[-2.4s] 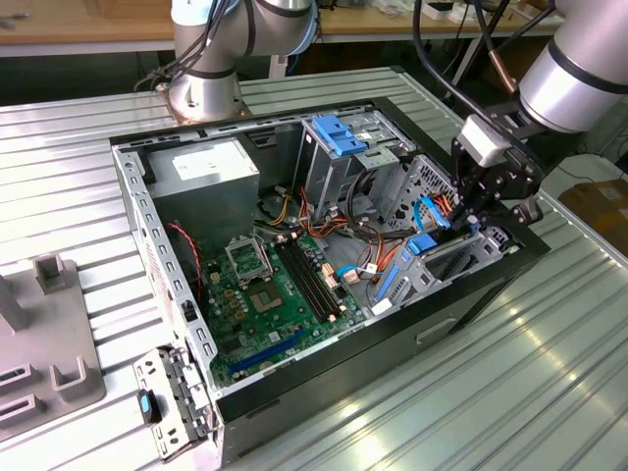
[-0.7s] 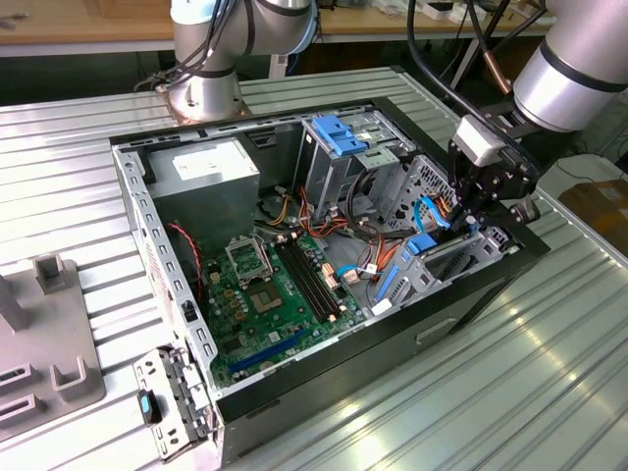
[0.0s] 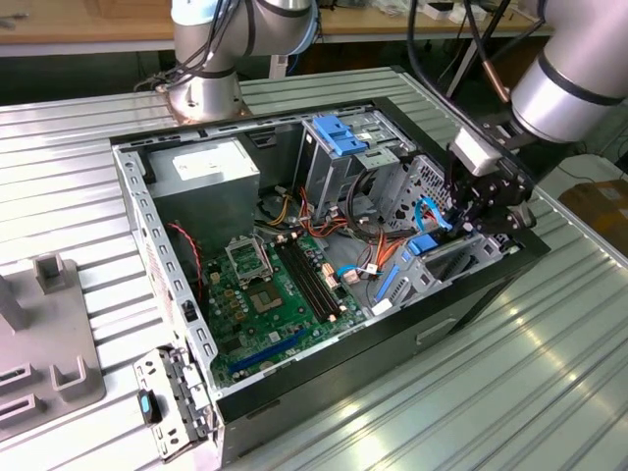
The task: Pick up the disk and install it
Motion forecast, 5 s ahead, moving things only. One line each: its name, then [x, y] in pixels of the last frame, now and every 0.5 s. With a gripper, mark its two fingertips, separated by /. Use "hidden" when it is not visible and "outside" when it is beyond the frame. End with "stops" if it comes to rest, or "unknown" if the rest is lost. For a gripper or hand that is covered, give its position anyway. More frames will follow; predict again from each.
multicoloured SATA power cable: [442, 214] [443, 211] [445, 211] [450, 215] [454, 219] stops
black robot gripper: [443, 219]/[450, 235] [444, 215]/[453, 231] [446, 212]/[455, 227] [449, 210]/[458, 223] [451, 209]/[461, 219] [458, 212]/[467, 222] [463, 216]/[471, 227] [464, 217]/[472, 229] [466, 221]/[473, 233] stops

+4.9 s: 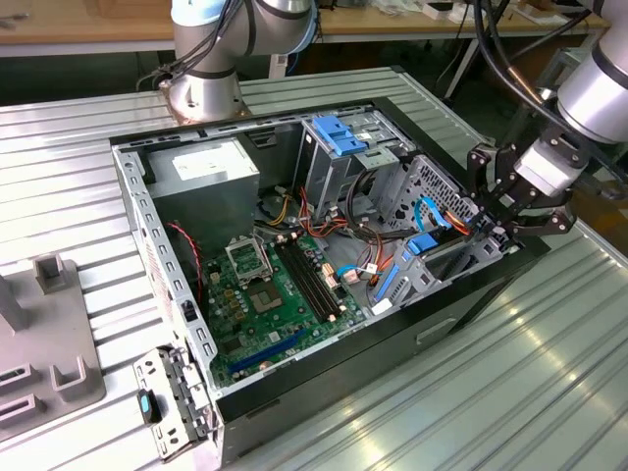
black robot gripper: [468, 225]/[473, 236] [467, 225]/[472, 236] [467, 225]/[472, 236] [468, 224]/[473, 233] [469, 223]/[474, 231] [470, 222]/[474, 229] [468, 221]/[473, 228] [467, 220]/[472, 227] [466, 219]/[472, 226] [464, 217]/[469, 225] [460, 217]/[466, 225]

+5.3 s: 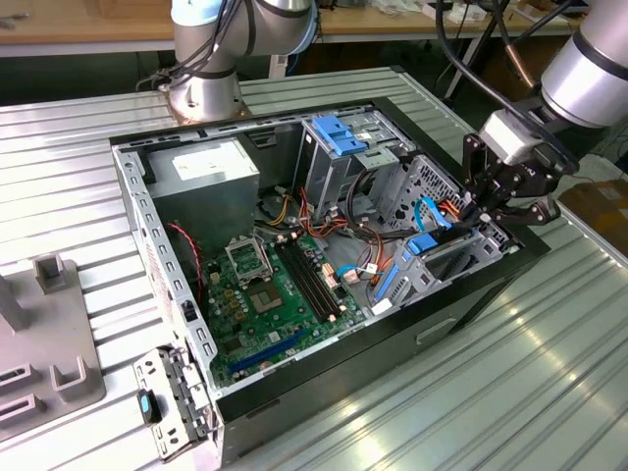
black robot gripper: [458, 217]/[464, 226] [453, 218]/[460, 227] [450, 219]/[457, 228] [449, 219]/[456, 228] [448, 220]/[455, 229] [447, 220]/[454, 229] [446, 221]/[453, 230] [446, 221]/[453, 230] [444, 218]/[453, 233] [445, 215]/[455, 232] [450, 206]/[462, 222]

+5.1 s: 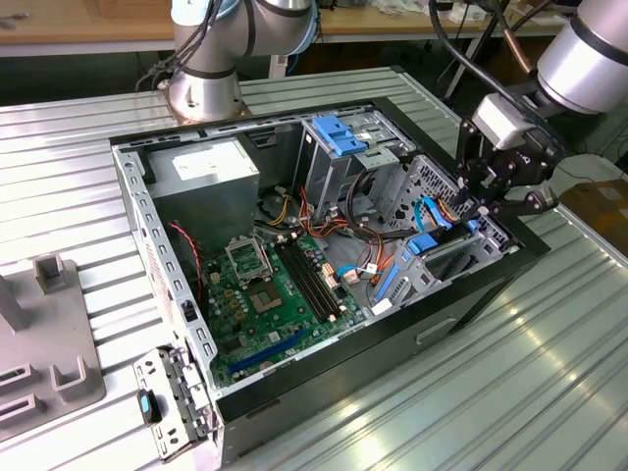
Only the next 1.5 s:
black robot gripper: [451, 204]/[463, 220] [437, 191]/[448, 206] [428, 182]/[439, 198] [426, 182]/[437, 197]

